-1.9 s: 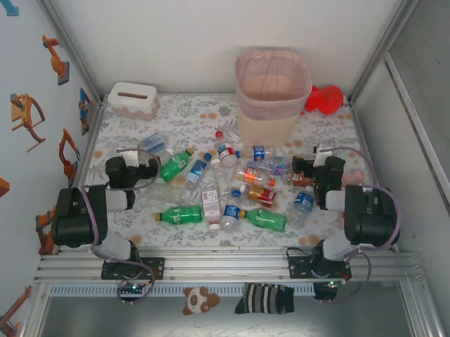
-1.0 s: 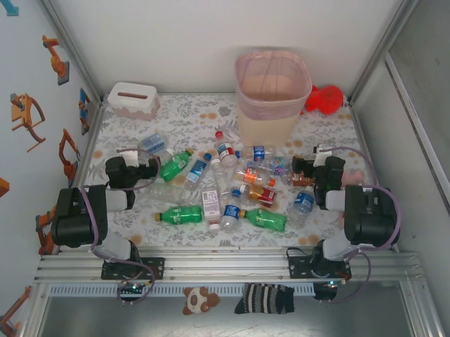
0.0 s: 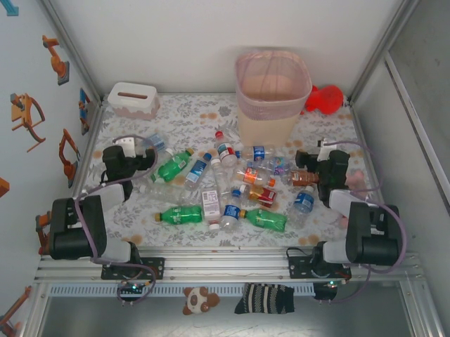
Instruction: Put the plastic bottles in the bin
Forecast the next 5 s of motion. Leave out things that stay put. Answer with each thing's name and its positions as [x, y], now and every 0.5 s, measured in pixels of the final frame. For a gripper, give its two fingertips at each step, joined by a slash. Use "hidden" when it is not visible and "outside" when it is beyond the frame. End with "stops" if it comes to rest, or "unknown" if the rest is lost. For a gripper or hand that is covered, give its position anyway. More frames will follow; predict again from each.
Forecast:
clear bottle with blue label and blue cap: [150, 146] [150, 146] [150, 146] [150, 146] [149, 146] [146, 144] [142, 143] [141, 143] [139, 132] [152, 108] [193, 101]
robot's left gripper: [129, 149]/[153, 150] [129, 144]/[149, 143] [137, 138]/[152, 142] [143, 135]/[157, 142] [149, 137]/[162, 146] [146, 139]/[157, 145] [131, 144]/[146, 147] [133, 148]/[146, 151] [132, 145]/[143, 147] [145, 115]/[156, 117] [190, 107]/[196, 117]
robot's right gripper: [302, 150]/[325, 151] [305, 147]/[329, 149] [306, 149]/[329, 152] [306, 150]/[330, 152] [309, 144]/[333, 146] [307, 144]/[331, 146] [305, 145]/[328, 146] [305, 145]/[328, 147] [305, 138]/[327, 141] [293, 120]/[310, 119] [256, 118]/[267, 108]

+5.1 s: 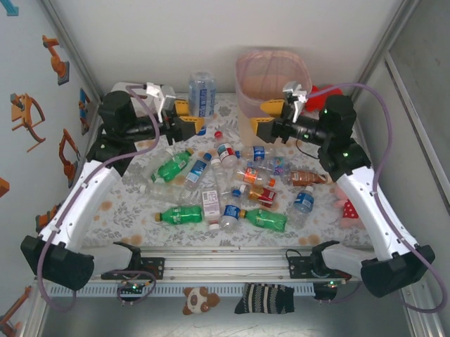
clear bottle with blue label and blue cap: [202, 100] [231, 124] [232, 126] [245, 107] [275, 58] [281, 57] [277, 71] [278, 81] [280, 91] [283, 89] [286, 80]
robot's left gripper: [198, 110]/[202, 122] [228, 133]/[227, 149] [231, 132]/[229, 150] [222, 121]/[224, 154] [172, 109]/[194, 131] [160, 120]/[184, 134] [165, 131]/[188, 142] [166, 133]/[188, 142] [166, 142]/[188, 149] [164, 152]/[187, 157] [153, 153]/[177, 158]
robot's right gripper: [251, 121]/[260, 108] [233, 131]/[237, 109] [231, 135]/[232, 118] [231, 126]/[234, 111] [266, 56]/[280, 50] [276, 50]/[288, 50] [268, 75]/[279, 75] [270, 91]/[279, 91] [274, 102]/[284, 102] [274, 98]/[288, 98] [282, 77]/[297, 77]

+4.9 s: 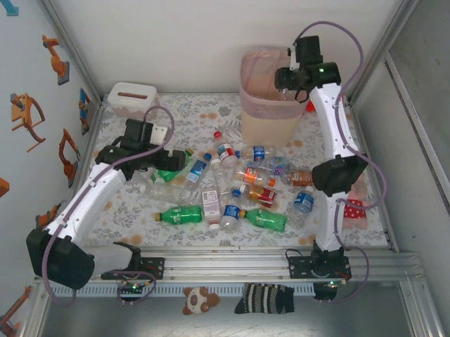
clear bottle with blue label and blue cap: [285, 81] [288, 74] [281, 91] hidden hidden hidden hidden hidden hidden hidden hidden
clear bottle with white cap and green fruit label: [157, 164] [157, 164] [157, 164] [157, 164] [157, 164] [157, 163] [160, 162] [160, 162] [160, 162] [160, 162] [160, 153]
robot's left gripper: [157, 153]/[181, 159] [143, 153]/[167, 158] [142, 156]/[164, 162] [145, 159]/[166, 164] [147, 162]/[167, 166] [149, 163]/[167, 167] [148, 163]/[166, 166] [151, 165]/[167, 168] [154, 175]/[167, 177] [155, 176]/[164, 178] [153, 167]/[162, 169]
robot's right gripper: [280, 81]/[295, 81] [282, 71]/[297, 72] [272, 93]/[286, 93] [270, 97]/[287, 97] [276, 79]/[295, 80] [287, 69]/[308, 70] [292, 80]/[312, 81] [291, 84]/[311, 86] [290, 90]/[310, 91] [290, 91]/[309, 92] [289, 93]/[307, 95]

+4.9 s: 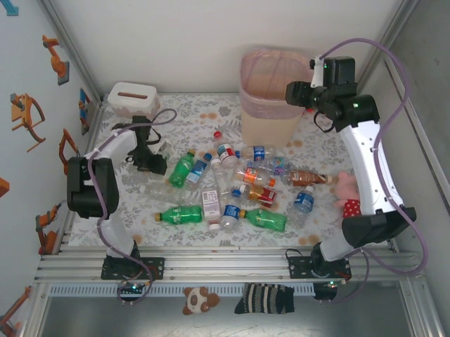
clear bottle with white cap and green fruit label: [160, 157] [161, 137] [178, 120] [184, 112] [187, 112] [189, 112] [189, 112] [189, 112] [202, 105] [245, 71] [260, 67]
robot's left gripper: [154, 172]/[162, 174] [158, 154]/[166, 156] [179, 133]/[186, 138] [183, 129]/[189, 134] [186, 129]/[192, 134] [188, 129]/[195, 135] [188, 129]/[194, 134] [188, 129]/[194, 134] [186, 126]/[196, 135] [183, 133]/[194, 141] [182, 133]/[193, 141]
robot's right gripper: [290, 91]/[309, 93] [273, 99]/[290, 101] [228, 110]/[244, 108] [206, 118]/[222, 115] [193, 119]/[212, 115] [187, 112]/[207, 107] [179, 118]/[198, 113] [180, 118]/[195, 114] [188, 113]/[202, 110] [230, 77]/[245, 78] [258, 61]/[273, 63]

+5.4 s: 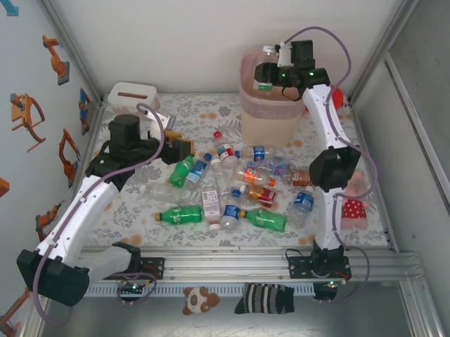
clear bottle with white cap and green fruit label: [266, 71] [259, 89] hidden hidden hidden hidden hidden hidden hidden hidden hidden
robot's left gripper: [182, 136]/[192, 144] [182, 139]/[192, 146] [182, 141]/[192, 148] [179, 143]/[190, 150] [171, 151]/[186, 152] [145, 178]/[159, 167] [140, 216]/[149, 201] [154, 227]/[159, 212] [157, 223]/[159, 212] [157, 221]/[158, 214] [151, 211]/[153, 204]
robot's right gripper: [256, 74]/[269, 76] [250, 96]/[262, 98] [248, 103]/[263, 106] [248, 98]/[264, 101] [257, 72]/[275, 74] [268, 69]/[288, 71] [276, 86]/[296, 87] [276, 93]/[296, 94] stops

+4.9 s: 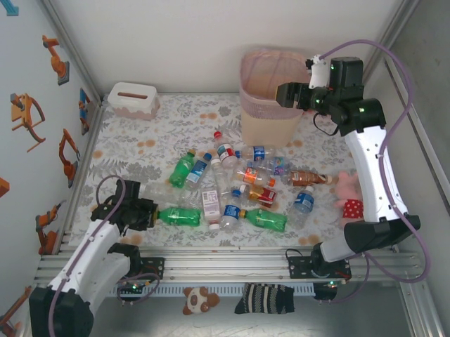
green bottle with yellow cap: [178, 216] [176, 196] [185, 171] [199, 156] [203, 151] [204, 150] [204, 148] [205, 144] [243, 95] [258, 82] [267, 79]
robot's left gripper: [154, 217]/[155, 210] [148, 184]/[152, 179] [163, 146]/[167, 145] [185, 126]/[189, 126] [189, 122]/[193, 122] [190, 121]/[194, 122] [192, 121]/[195, 122] [181, 119]/[190, 120] [160, 126]/[172, 125] [159, 132]/[171, 130] [161, 136]/[172, 133]
robot's right gripper: [278, 92]/[298, 93] [275, 90]/[294, 90] [245, 110]/[259, 104] [214, 141]/[227, 125] [204, 163]/[219, 144] [200, 167]/[211, 152] [201, 165]/[210, 153] [203, 160]/[211, 150] [236, 110]/[247, 105] [263, 73]/[275, 74] [261, 84]/[272, 86]

